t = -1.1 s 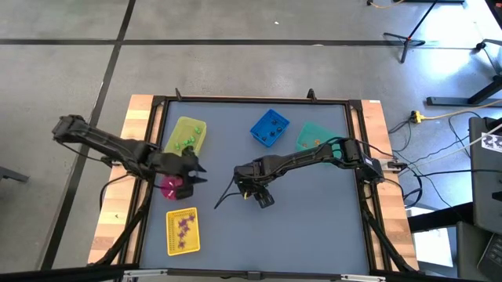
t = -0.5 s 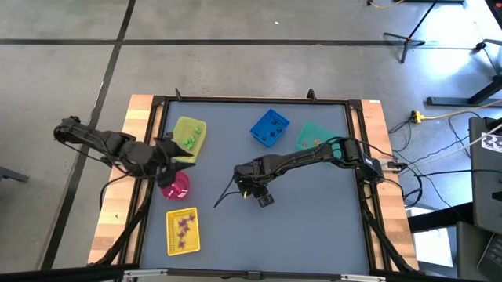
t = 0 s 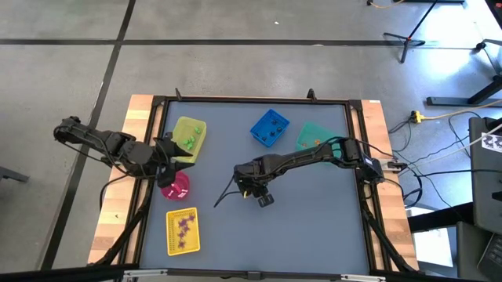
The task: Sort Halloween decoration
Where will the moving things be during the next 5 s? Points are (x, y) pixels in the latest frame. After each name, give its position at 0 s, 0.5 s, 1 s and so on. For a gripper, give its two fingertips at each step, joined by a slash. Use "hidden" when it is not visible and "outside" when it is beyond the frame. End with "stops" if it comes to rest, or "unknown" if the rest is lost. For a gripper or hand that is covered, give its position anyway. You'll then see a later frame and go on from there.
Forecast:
purple toy spider: hidden hidden hidden (191, 225) (185, 222) (185, 223) (187, 227) (193, 240) stops
robot's left gripper: (194, 157)/(195, 165) (194, 157)/(195, 165) (194, 155)/(195, 163) (192, 149)/(192, 157) (191, 147)/(192, 156) (191, 147)/(192, 156) (191, 147)/(192, 155) (194, 146)/(195, 155) (201, 141)/(202, 150) (188, 132)/(190, 140) (191, 138)/(192, 146)
robot's right gripper: (254, 195)/(252, 190) (251, 197)/(249, 192) (223, 199)/(221, 193) (197, 224)/(194, 218) (189, 230)/(187, 223) (188, 227)/(187, 220) (189, 229)/(188, 220) (192, 226)/(190, 215) (222, 197)/(221, 195) (260, 176)/(260, 176) (275, 148)/(275, 148)

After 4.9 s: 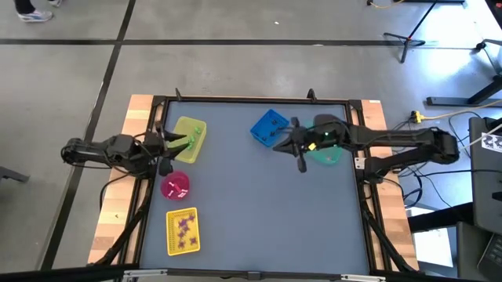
robot's left gripper: (188, 136)/(189, 144) (196, 143)/(198, 150) (196, 143)/(198, 150) (194, 145)/(196, 152) (193, 145)/(196, 152) (193, 144)/(195, 151) (194, 146)/(196, 153) (197, 150)/(197, 158) (198, 150)/(198, 158) (198, 147)/(199, 156) (197, 145)/(199, 153)
robot's right gripper: (272, 151)/(272, 151) (279, 141)/(279, 141) (282, 143)/(282, 143) (301, 145)/(301, 144) (305, 149)/(305, 149) (309, 148)/(309, 147) (312, 145)/(312, 145) (312, 144)/(312, 144) (309, 157)/(309, 156) (315, 160)/(315, 160) (315, 161)/(315, 161)

